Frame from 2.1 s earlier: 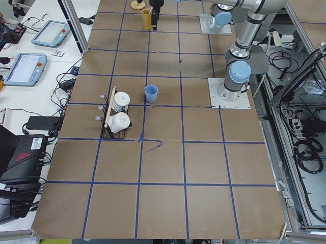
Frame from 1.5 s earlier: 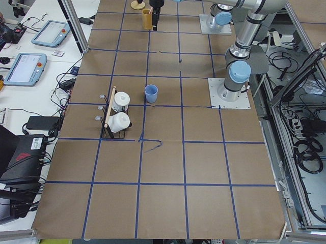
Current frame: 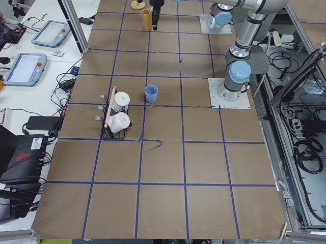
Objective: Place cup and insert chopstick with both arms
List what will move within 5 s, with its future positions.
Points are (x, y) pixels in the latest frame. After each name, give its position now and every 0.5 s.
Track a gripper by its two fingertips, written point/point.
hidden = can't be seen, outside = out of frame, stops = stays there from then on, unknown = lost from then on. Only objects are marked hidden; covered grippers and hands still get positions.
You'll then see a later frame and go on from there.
robot's right gripper: outside outside outside outside outside outside outside outside outside (156, 3)/outside (156, 5)/outside

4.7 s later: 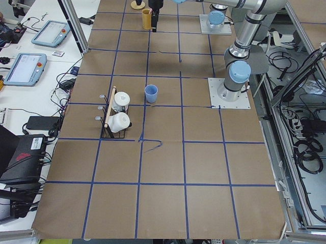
pink chopstick: (150, 12) (150, 12) (150, 12) (150, 12) (150, 12) hidden hidden hidden hidden (146, 2) (147, 2)
robot's left gripper: (155, 33)/(156, 23) (155, 33)/(156, 23) (155, 33)/(156, 23) (155, 33)/(156, 23) (154, 33)/(156, 23) (154, 35)/(155, 25) (152, 46)/(155, 36) (154, 69)/(158, 58) (155, 86)/(158, 75) (151, 90)/(155, 81) (152, 88)/(153, 85)
robot's right gripper: (156, 4)/outside (156, 5)/(151, 0) (156, 6)/(153, 3) (155, 4)/(154, 3) (155, 3)/(154, 3) outside outside outside outside outside outside

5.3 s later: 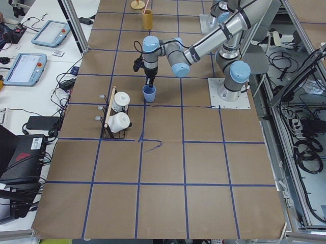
light blue cup: (149, 94) (150, 79) (151, 65) (152, 50) (154, 48) (155, 46) stops
robot's left gripper: (151, 87)/(151, 87) (148, 78)/(148, 78) (148, 56)/(148, 56) (152, 44)/(152, 44) (156, 40)/(156, 40) (155, 41)/(156, 40) (151, 36)/(152, 30) (153, 33)/(155, 23) (161, 33)/(162, 23) (160, 37)/(160, 26) (159, 37)/(159, 26)
robot's right gripper: outside outside outside outside outside outside outside outside outside (160, 1)/outside (164, 11)/(164, 10)

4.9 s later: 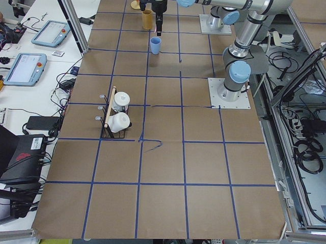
robot's left gripper: (159, 37)/(159, 26) (159, 37)/(159, 26) (159, 37)/(159, 26) (159, 37)/(159, 26) (159, 36)/(159, 26) (159, 36)/(159, 26) (159, 36)/(159, 26) (159, 36)/(159, 26) (159, 36)/(159, 26) (154, 34)/(153, 23) (150, 33)/(150, 23)
robot's right gripper: (163, 9)/(163, 8) (164, 16)/(164, 15) (163, 22)/(163, 21) (163, 25)/(162, 25) (161, 27)/(161, 26) (161, 26)/(160, 24) (157, 23)/(155, 19) (144, 1)/outside outside outside outside

